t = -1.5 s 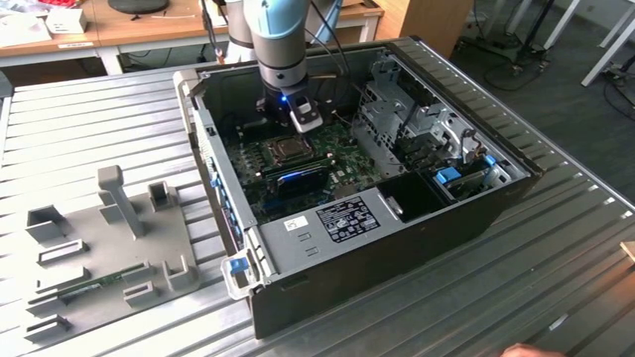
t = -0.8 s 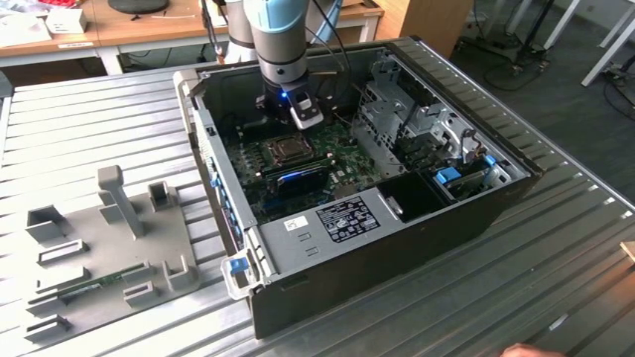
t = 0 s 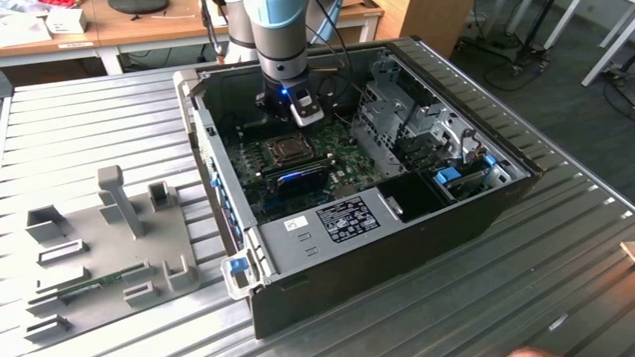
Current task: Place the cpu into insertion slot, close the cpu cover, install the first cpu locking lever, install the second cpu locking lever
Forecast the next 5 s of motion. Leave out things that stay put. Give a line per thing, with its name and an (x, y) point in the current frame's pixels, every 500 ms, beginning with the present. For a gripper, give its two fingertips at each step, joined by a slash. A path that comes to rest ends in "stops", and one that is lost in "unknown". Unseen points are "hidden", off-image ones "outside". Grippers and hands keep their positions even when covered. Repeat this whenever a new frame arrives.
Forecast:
gripper: (293, 124)/(293, 124) (293, 124)/(293, 124) (292, 131)/(292, 131) (292, 133)/(292, 133) (291, 133)/(291, 133) (291, 133)/(291, 133) (291, 133)/(291, 133) (291, 134)/(291, 134) (289, 136)/(288, 136) stops

